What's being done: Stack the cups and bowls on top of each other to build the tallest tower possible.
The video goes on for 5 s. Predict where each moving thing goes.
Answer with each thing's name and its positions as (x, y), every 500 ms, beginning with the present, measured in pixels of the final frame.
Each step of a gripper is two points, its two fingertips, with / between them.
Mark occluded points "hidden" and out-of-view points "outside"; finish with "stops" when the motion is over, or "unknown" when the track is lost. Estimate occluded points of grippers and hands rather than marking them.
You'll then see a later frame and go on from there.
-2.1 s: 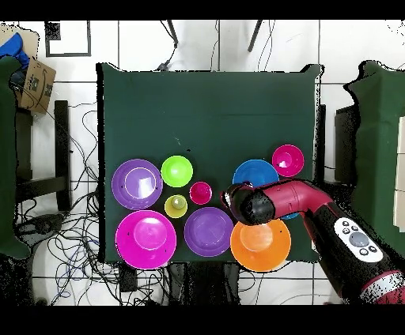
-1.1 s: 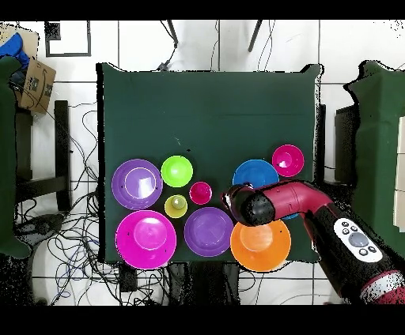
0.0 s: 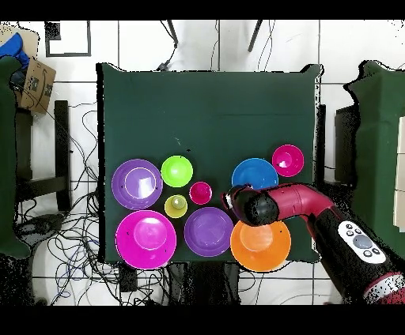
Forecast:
blue bowl: (255, 181) (255, 181) (255, 181) (250, 178) (241, 172) (241, 165) (238, 165) (234, 166) stops
gripper: (226, 193)/(236, 189) (226, 187)/(236, 183) (227, 176)/(238, 173) (225, 164)/(237, 161) (232, 154)/(243, 152) (241, 153)/(253, 153) (242, 154)/(254, 153) (238, 157)/(250, 157) (233, 157)/(245, 157) (238, 147)/(250, 148) (243, 141)/(255, 142)

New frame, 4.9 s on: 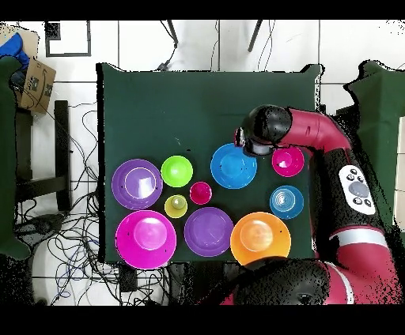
gripper: (242, 142)/(254, 143) (245, 138)/(257, 139) (251, 138)/(264, 139) (255, 137)/(268, 139) (263, 141)/(275, 143) (262, 144)/(273, 145) (263, 145)/(275, 147) (266, 147)/(277, 149) (271, 152)/(280, 153) (276, 154)/(276, 154) (274, 154)/(274, 154)

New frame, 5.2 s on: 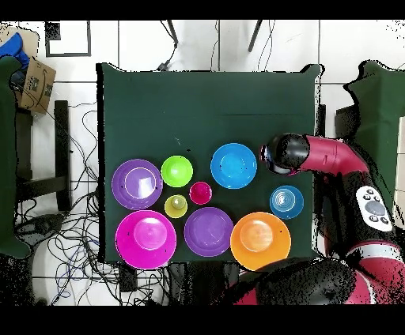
gripper: (274, 154)/(274, 154) (264, 146)/(264, 146) (246, 139)/(246, 139) (239, 141)/(242, 141) (232, 141)/(244, 142) (235, 141)/(248, 142) (250, 146)/(265, 148) (275, 162)/(288, 166) (273, 182)/(285, 186) (266, 189)/(278, 192) (260, 193)/(271, 196)

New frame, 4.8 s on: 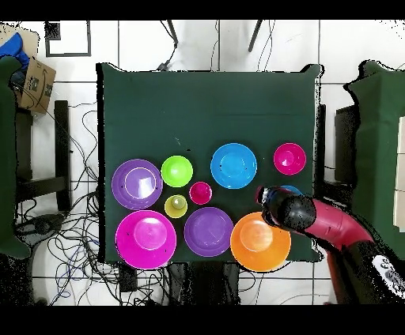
translucent blue cup: (287, 202) (287, 202) (287, 202) (287, 202) (288, 202) (289, 201) (289, 201) (286, 196) (285, 188) (283, 177) (271, 164)
gripper: (263, 191)/(274, 194) (259, 195)/(270, 198) (259, 196)/(270, 198) (262, 197)/(273, 199) (267, 199)/(273, 200) (272, 196)/(272, 196) (272, 195)/(272, 195) (271, 193)/(271, 193) (265, 186)/(265, 186) (270, 174)/(270, 174) (247, 155)/(247, 155)

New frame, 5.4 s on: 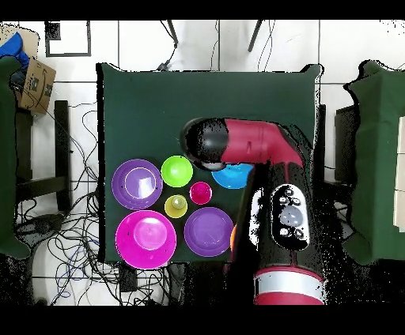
translucent blue cup: hidden hidden hidden (212, 129) (208, 132) (206, 136) (206, 138) (206, 141) (204, 142) stops
gripper: (223, 148)/(223, 148) (208, 148)/(208, 148) (201, 137)/(201, 137) (198, 127)/(198, 127) (193, 131)/(193, 131) (191, 134)/(191, 134) (191, 135)/(191, 135) (190, 139)/(190, 139) (190, 143)/(190, 143) (184, 141)/(196, 141) (180, 133)/(192, 135)

